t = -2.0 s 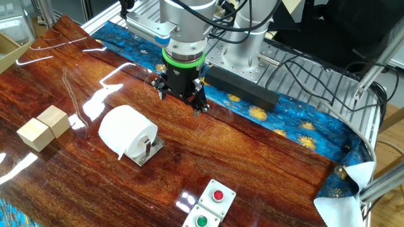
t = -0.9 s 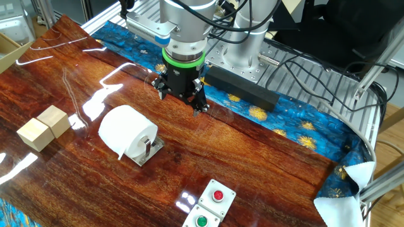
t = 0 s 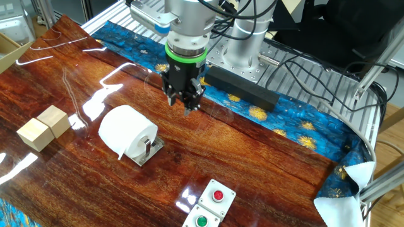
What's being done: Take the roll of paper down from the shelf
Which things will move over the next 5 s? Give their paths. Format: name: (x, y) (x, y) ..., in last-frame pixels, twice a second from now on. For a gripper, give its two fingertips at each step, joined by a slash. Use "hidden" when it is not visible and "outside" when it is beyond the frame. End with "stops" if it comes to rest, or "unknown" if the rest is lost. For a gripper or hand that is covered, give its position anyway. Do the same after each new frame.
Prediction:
gripper: (189, 114)/(171, 103) (180, 111)/(179, 110) (179, 111)/(179, 111) (177, 112)/(177, 112) (176, 112)/(176, 112) (171, 113)/(171, 113) (161, 111)/(161, 111) (153, 111)/(153, 111) (146, 115)/(150, 110) (139, 116)/(142, 111) (128, 119)/(139, 109)

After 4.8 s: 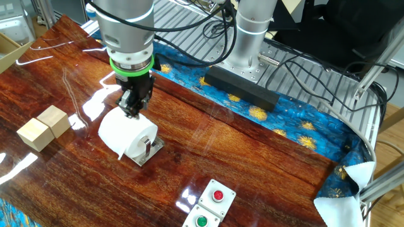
white toilet paper roll: (128, 131) (128, 131) (128, 131) (128, 131) (128, 131) (127, 131) (126, 132) (124, 131) (120, 127) (117, 124) (115, 123)
gripper: (135, 117)/(141, 110) (123, 122)/(138, 109) (116, 129)/(141, 106) (117, 133)/(142, 110) (119, 136)/(142, 114) (119, 140)/(141, 117) (118, 139)/(139, 118) (118, 137)/(136, 117) (115, 133)/(132, 113) (111, 128)/(127, 108) (109, 127)/(124, 108)

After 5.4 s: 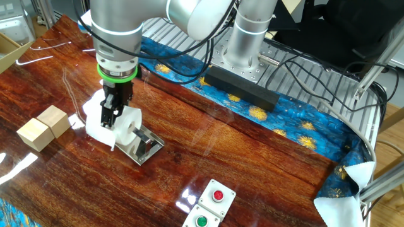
white toilet paper roll: (114, 122) (113, 122) (112, 122) (114, 121) (114, 121) (114, 121) (115, 121) (115, 121) (113, 121) (110, 117) (107, 115)
gripper: (110, 127)/(123, 108) (111, 127)/(124, 107) (109, 129)/(122, 109) (110, 127)/(123, 108) (110, 127)/(125, 108) (108, 128)/(124, 108) (110, 129)/(123, 108) (109, 127)/(125, 107) (109, 128)/(124, 107) (107, 124)/(118, 103) (104, 122)/(115, 101)

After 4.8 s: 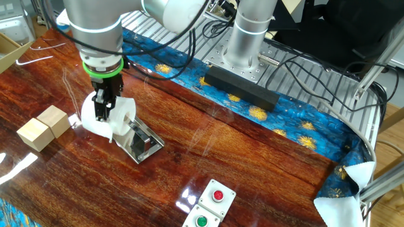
white toilet paper roll: (108, 113) (105, 116) (101, 115) (93, 115) (90, 116) (90, 115) (90, 115) (90, 116) (90, 116) (91, 113) (92, 108)
gripper: (106, 120)/(117, 99) (102, 122)/(115, 101) (95, 120)/(111, 100) (86, 118)/(104, 100) (85, 120)/(100, 100) (86, 120)/(99, 99) (86, 121)/(98, 99) (84, 120)/(100, 100) (83, 120)/(101, 101) (83, 119)/(99, 99) (87, 113)/(102, 93)

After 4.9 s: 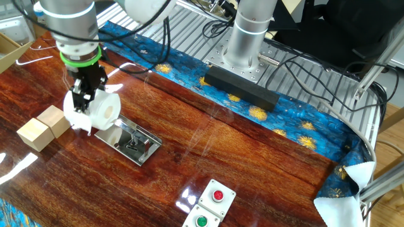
gripper: (87, 112)/(101, 93) (88, 114)/(101, 93) (93, 114)/(99, 92) (96, 114)/(95, 92) (100, 114)/(93, 93) (102, 113)/(93, 93) (102, 113)/(92, 94) (98, 114)/(94, 94) (95, 114)/(97, 94) stops

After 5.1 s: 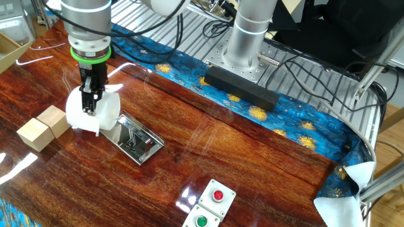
white toilet paper roll: (93, 109) (93, 108) (95, 108) (95, 110) (95, 110) (92, 110) (84, 115) (81, 116) (81, 116) (81, 114) (84, 109)
gripper: (91, 114)/(101, 94) (91, 112)/(102, 93) (92, 113)/(101, 92) (93, 115)/(99, 94) (94, 115)/(100, 94) (92, 116)/(98, 94) (81, 122)/(87, 100) (83, 121)/(85, 99) (86, 120)/(82, 99) (89, 117)/(80, 96) (93, 110)/(82, 91)

